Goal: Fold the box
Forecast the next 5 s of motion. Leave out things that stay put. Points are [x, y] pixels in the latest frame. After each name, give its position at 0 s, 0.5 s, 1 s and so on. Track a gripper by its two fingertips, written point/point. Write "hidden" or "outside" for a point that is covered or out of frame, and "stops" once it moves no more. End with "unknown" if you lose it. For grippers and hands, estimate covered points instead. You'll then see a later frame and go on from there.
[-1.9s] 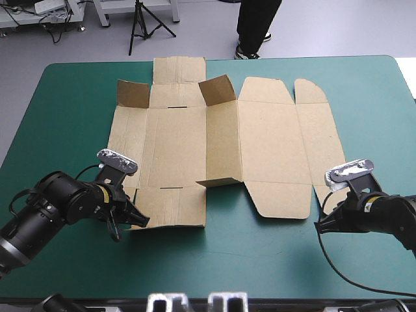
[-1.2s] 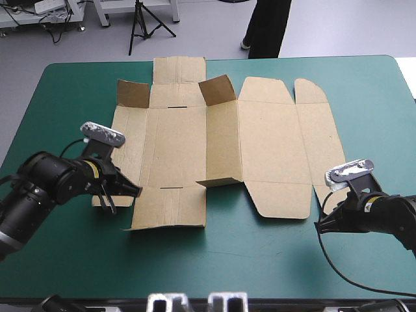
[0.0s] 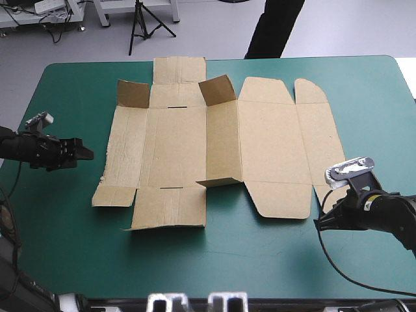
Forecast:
brown cardboard box: [220, 142] [220, 142] [221, 142] [226, 141] [238, 163] [227, 178] [219, 187] [219, 192] [215, 194] [211, 196] [210, 197]
left gripper: [93, 155]/[77, 164] [108, 158]/[91, 169] [137, 157]/[117, 167] [141, 155]/[132, 159] [151, 128]/[147, 130] [164, 111]/[161, 109] [180, 106]/[179, 102] [189, 114]/[188, 105] [182, 126]/[181, 109] [174, 138]/[174, 112] [174, 138]/[174, 112]
right gripper: [334, 208]/[337, 207] [334, 207]/[337, 206] [334, 207]/[337, 206] [333, 207]/[336, 206] [332, 207]/[335, 206] [337, 189]/[341, 187] [347, 159]/[350, 158] [344, 128]/[348, 126] [322, 104]/[325, 103] [300, 82]/[303, 80] [293, 99]/[296, 98]

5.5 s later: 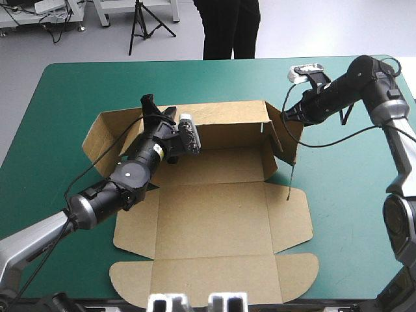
brown cardboard box: [208, 197] [205, 199] [200, 198] [198, 198] [198, 198] [201, 198] [203, 197] [204, 197] [214, 193] [227, 190] [240, 187]
left gripper: [174, 138]/[174, 112] [178, 141]/[181, 114] [176, 140]/[178, 113] [174, 139]/[176, 112] [175, 139]/[177, 112] [180, 138]/[180, 110] [183, 136]/[181, 109] [184, 136]/[178, 111] [189, 137]/[180, 111] [194, 141]/[186, 111] [188, 136]/[165, 111]
right gripper: [286, 116]/[289, 116] [282, 139]/[284, 141] [277, 140]/[278, 144] [274, 148]/[275, 152] [260, 174]/[276, 154] [259, 165]/[278, 151] [260, 155]/[278, 147] [261, 150]/[276, 145] [267, 137]/[275, 137] [277, 134]/[284, 133] [289, 132]/[294, 131]

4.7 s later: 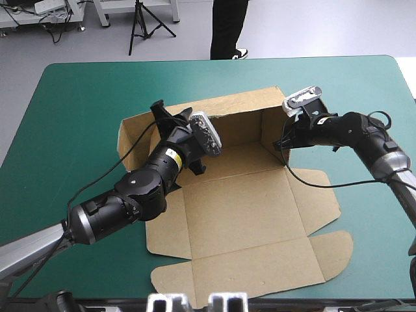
brown cardboard box: [232, 189] [243, 186] [250, 193] [252, 194] [253, 186] [250, 175] [251, 174] [263, 157] [275, 140] [285, 125] [270, 123]
left gripper: [196, 142]/[188, 111] [181, 133]/[152, 111] [131, 122]/[96, 112] [114, 123]/[74, 117] [100, 130]/[57, 126] [99, 131]/[57, 127] [98, 131]/[56, 128] [85, 126]/[54, 124] [73, 122]/[52, 121] [66, 118]/[55, 119] [113, 125]/[109, 129]
right gripper: [281, 133]/[287, 132] [292, 132]/[298, 131] [300, 133]/[306, 131] [298, 128]/[304, 127] [285, 114]/[291, 113] [283, 110]/[299, 106] [280, 126]/[296, 122] [305, 105]/[317, 102] [329, 85]/[338, 83] [350, 66]/[357, 65] [344, 63]/[351, 62]

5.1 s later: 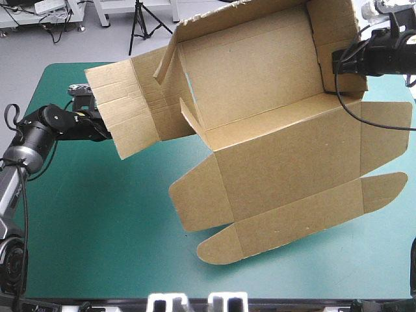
brown cardboard box: [266, 123] [266, 123] [272, 126] [279, 138] [267, 138] [243, 136] [226, 136] [233, 146] [245, 166] [241, 182] [237, 202]
left gripper: [126, 127]/[125, 132] [162, 113]/[162, 117] [165, 99]/[165, 103] [177, 101]/[177, 105] [177, 104]/[177, 109] [171, 98]/[163, 101] [163, 92]/[151, 93] [165, 96]/[156, 98] [180, 111]/[172, 111] [183, 123]/[176, 122] [185, 137]/[179, 136]
right gripper: [343, 62]/[349, 61] [342, 62]/[348, 61] [339, 64]/[346, 63] [322, 69]/[328, 68] [306, 69]/[312, 68] [284, 70]/[291, 69] [271, 75]/[278, 73] [276, 86]/[282, 85] [282, 102]/[289, 101] [281, 121]/[287, 120] [280, 141]/[286, 140]

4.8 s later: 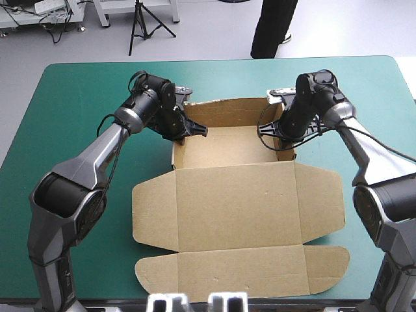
brown cardboard box: [238, 198] [236, 204] [236, 205] [236, 204] [236, 204] [236, 204] [236, 204] [245, 207] [289, 195] [333, 183] [358, 177]
left gripper: [184, 135]/[177, 134] [187, 140]/[179, 138] [191, 141]/[174, 137] [173, 123]/[157, 118] [117, 126]/[101, 118] [113, 198]/[96, 189] stops
right gripper: [280, 137]/[286, 136] [279, 145]/[288, 144] [275, 147]/[292, 145] [274, 124]/[294, 120] [287, 117]/[306, 112] [278, 122]/[296, 118] [273, 141]/[292, 137] [281, 139]/[287, 138] outside outside outside

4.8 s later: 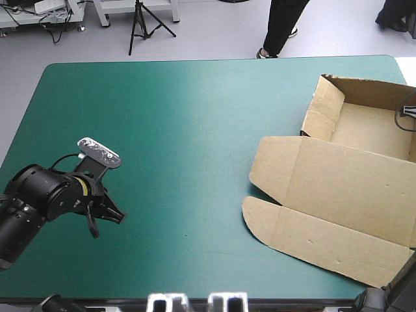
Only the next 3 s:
left gripper: [113, 198]/[96, 189] [112, 195]/[100, 189] [111, 193]/[103, 189] [112, 190]/[108, 188] [116, 194]/[112, 192] [120, 202]/[116, 200] [124, 210]/[120, 208]
right gripper: outside outside outside [327, 79]/[331, 78] [328, 111]/[332, 109] [329, 159]/[333, 158] [331, 208]/[334, 206]

